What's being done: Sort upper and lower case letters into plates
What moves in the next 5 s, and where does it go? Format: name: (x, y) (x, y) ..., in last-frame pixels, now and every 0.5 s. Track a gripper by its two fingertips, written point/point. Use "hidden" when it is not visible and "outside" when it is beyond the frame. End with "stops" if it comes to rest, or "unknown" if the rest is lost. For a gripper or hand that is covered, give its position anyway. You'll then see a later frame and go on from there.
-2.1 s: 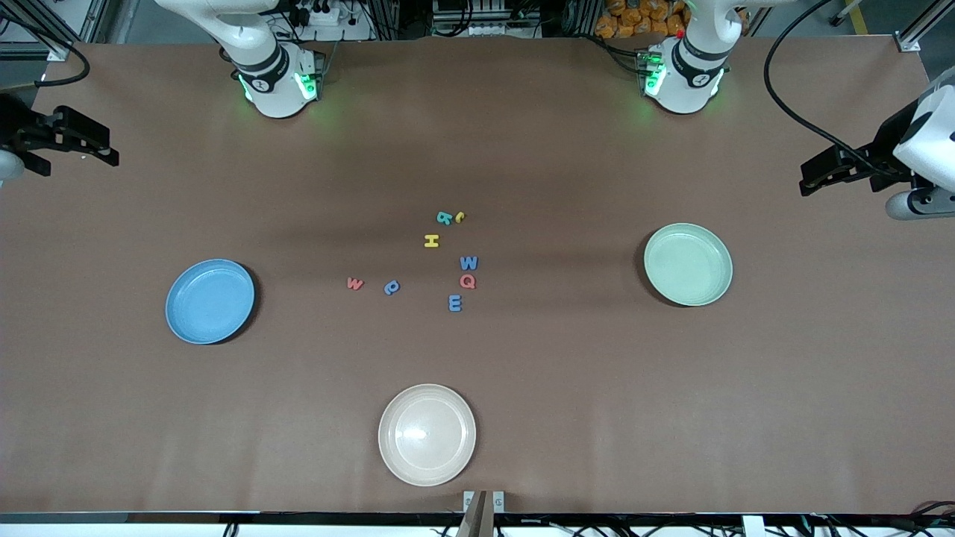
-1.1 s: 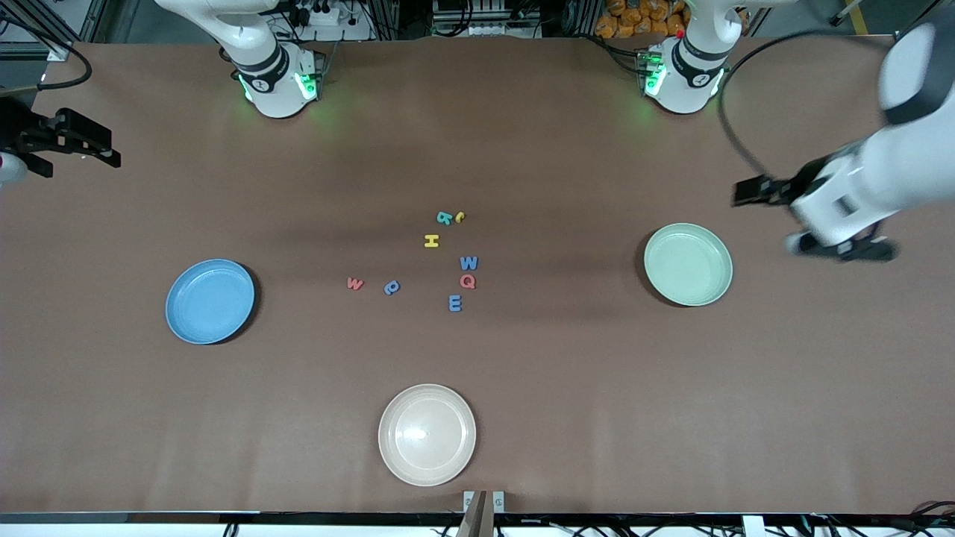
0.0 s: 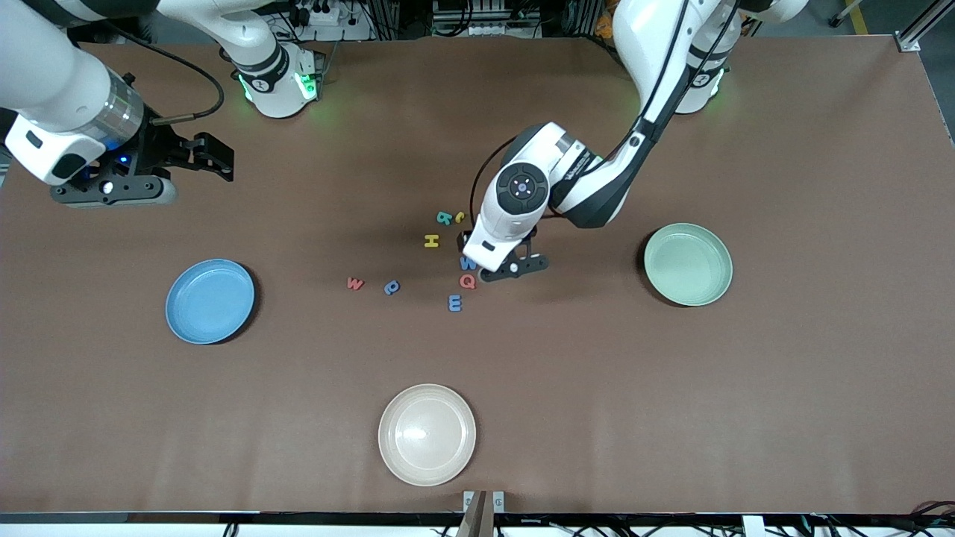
robot's left gripper: (471, 248)/(512, 239) (457, 254)/(497, 251) (454, 263)/(492, 261) (451, 260)/(489, 263) (455, 263)/(492, 266) (452, 263)/(489, 263) (456, 265)/(479, 265) (457, 266)/(476, 265) (458, 266)/(474, 265) (485, 273)/(501, 271) (563, 277)/(582, 279)
robot's right gripper: (172, 180)/(229, 176) (144, 187)/(198, 190) (165, 203)/(213, 208) (172, 201)/(219, 206) (175, 200)/(222, 205) (175, 200)/(222, 205) (176, 199)/(223, 204) (177, 199)/(224, 204) (184, 199)/(231, 203) (197, 195)/(244, 202) (253, 187)/(298, 198)

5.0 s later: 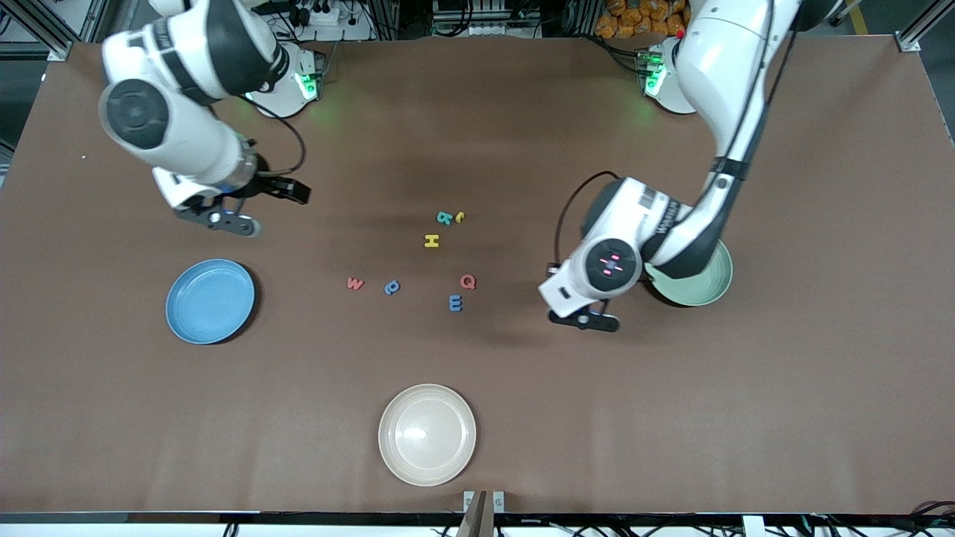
robot's left gripper: (570, 277)/(588, 280) (648, 271)/(665, 276) (677, 254)/(693, 259) (659, 251)/(679, 254) (642, 254)/(680, 256) (623, 262)/(663, 261) (607, 259)/(647, 259) (603, 267)/(643, 267) (578, 267)/(620, 271) (578, 274)/(620, 278) (567, 285)/(609, 288)
robot's right gripper: (259, 186)/(304, 198) (321, 176)/(364, 189) (361, 181)/(402, 193) (410, 191)/(447, 205) (433, 202)/(467, 217) (443, 211)/(473, 229) (450, 206)/(481, 224) (449, 206)/(480, 223) (447, 205)/(478, 222) (463, 216)/(472, 221) (465, 217)/(468, 219)

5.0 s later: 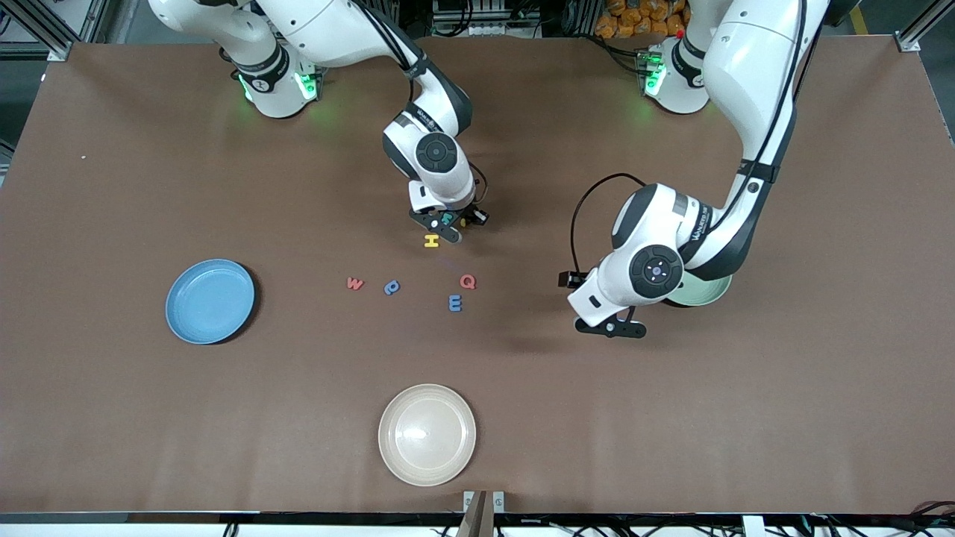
yellow lowercase letter: (461, 219) (405, 248) hidden hidden (229, 302) (228, 297) hidden hidden hidden hidden (228, 297)
robot's left gripper: (569, 284)/(611, 288) (524, 293)/(565, 295) (475, 282)/(513, 290) (442, 280)/(479, 294) (439, 280)/(473, 294) (452, 275)/(483, 286) (458, 278)/(476, 284) (461, 279)/(475, 284) (513, 296)/(528, 301) (626, 277)/(642, 285) (700, 265)/(714, 274)
robot's right gripper: (466, 217)/(469, 219) (416, 240)/(419, 241) (305, 284)/(309, 284) (210, 297)/(215, 297) (179, 302)/(210, 298) (187, 301)/(228, 297) (196, 300)/(236, 296) (198, 303)/(238, 298) (228, 299)/(268, 294) (287, 291)/(328, 290) (329, 289)/(369, 288)

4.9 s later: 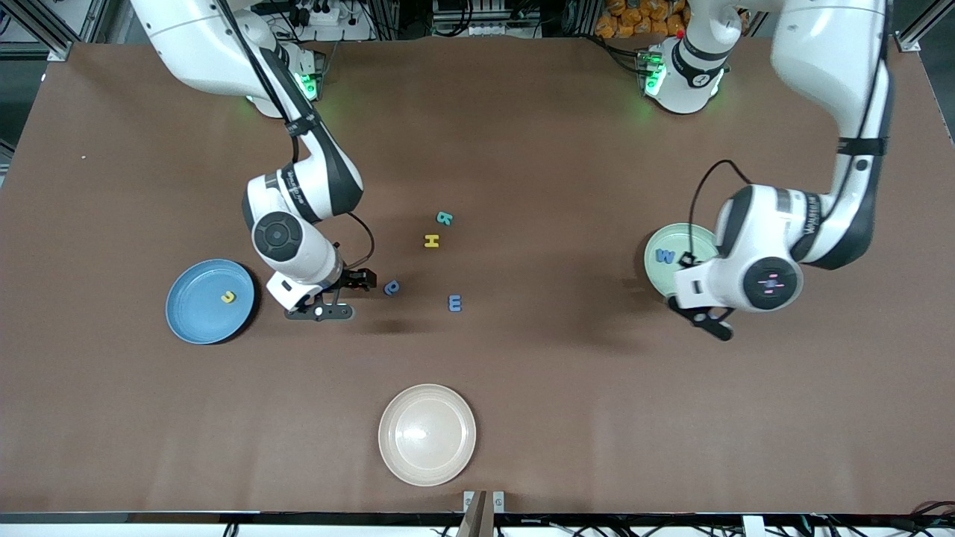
robot's left gripper: (693, 271)/(708, 280) (683, 242)/(704, 253) (636, 246)/(676, 255) (581, 261)/(623, 265) (526, 272)/(567, 269) (496, 280)/(536, 276) (454, 272)/(491, 265) (428, 256)/(465, 254) (411, 241)/(449, 243) stops
robot's right gripper: (325, 288)/(365, 287) (358, 293)/(396, 286) (366, 296)/(402, 281) (375, 295)/(409, 279) (373, 293)/(407, 278) (379, 293)/(402, 283) (379, 297)/(393, 292) (301, 318)/(317, 315) (228, 302)/(243, 302) (172, 302)/(199, 302) (188, 305)/(228, 304)

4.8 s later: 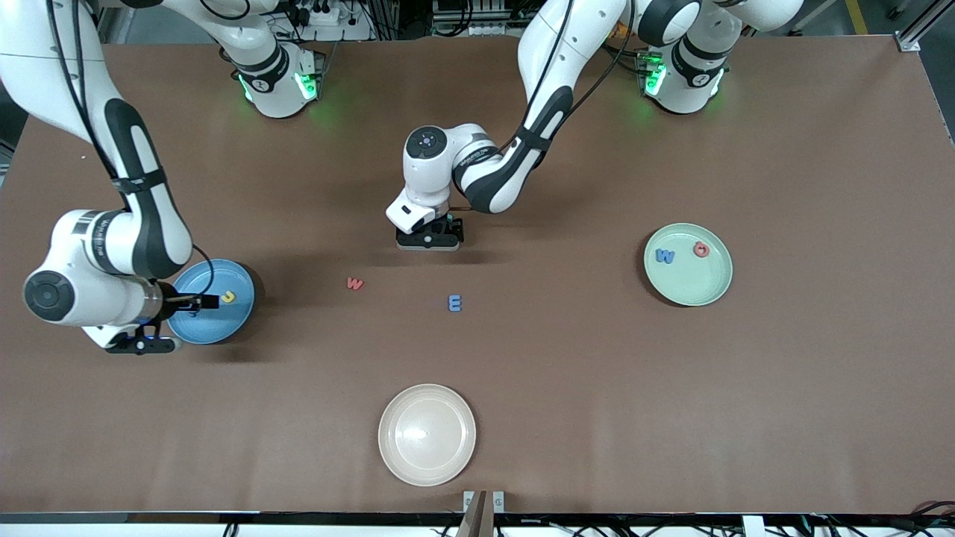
robot's left gripper: (411, 246)/(447, 247) (417, 247)/(442, 247) (419, 247)/(438, 247) (420, 247)/(435, 247) (439, 256)/(453, 256) (476, 271)/(491, 272) (567, 289)/(583, 294) (632, 264)/(647, 270) (673, 252)/(685, 259) (669, 245)/(694, 259) (595, 242)/(635, 251)
robot's right gripper: (175, 303)/(215, 303) (202, 300)/(241, 300) (236, 301)/(275, 295) (235, 327)/(269, 305) (240, 340)/(272, 310) (292, 338)/(318, 303) (347, 312)/(364, 277) (342, 304)/(358, 270) (342, 304)/(358, 270) (344, 302)/(358, 273) (348, 296)/(353, 286)

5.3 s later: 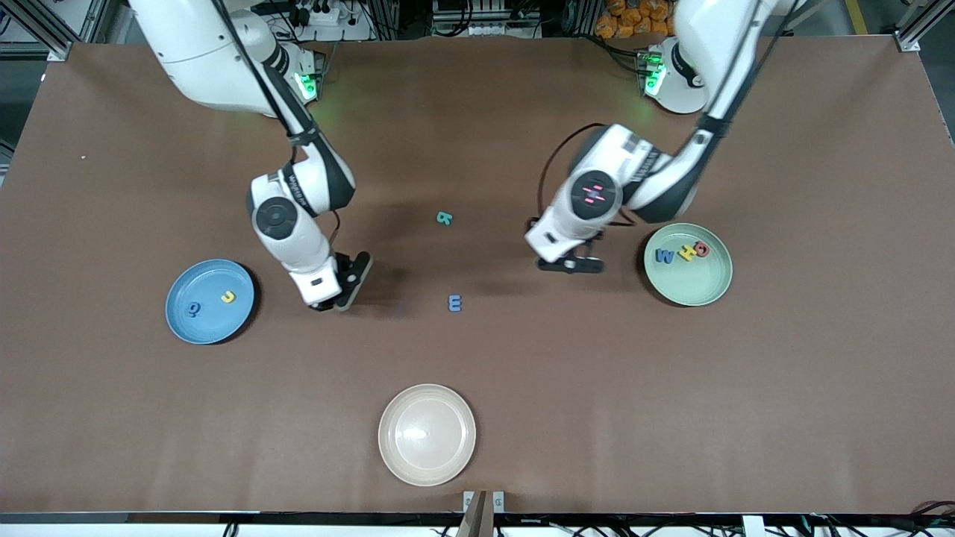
red lowercase w: hidden (247, 321) (228, 320) (215, 319) hidden hidden hidden hidden hidden (215, 319) (215, 319)
robot's left gripper: (537, 235)/(577, 236) (451, 232)/(490, 231) (425, 217)/(463, 219) (429, 215)/(465, 221) (431, 211)/(465, 217) (427, 217)/(459, 221) (431, 220)/(448, 223) (434, 223)/(448, 225) (477, 249)/(492, 251) (575, 256)/(591, 262) (644, 247)/(659, 253)
robot's right gripper: (337, 303)/(343, 293) (236, 326)/(245, 317) (187, 329)/(211, 308) (192, 337)/(225, 307) (221, 337)/(259, 314) (251, 330)/(292, 313) (251, 332)/(292, 316) (249, 328)/(289, 312) (254, 327)/(295, 312) (323, 318)/(365, 312) (408, 296)/(448, 291)

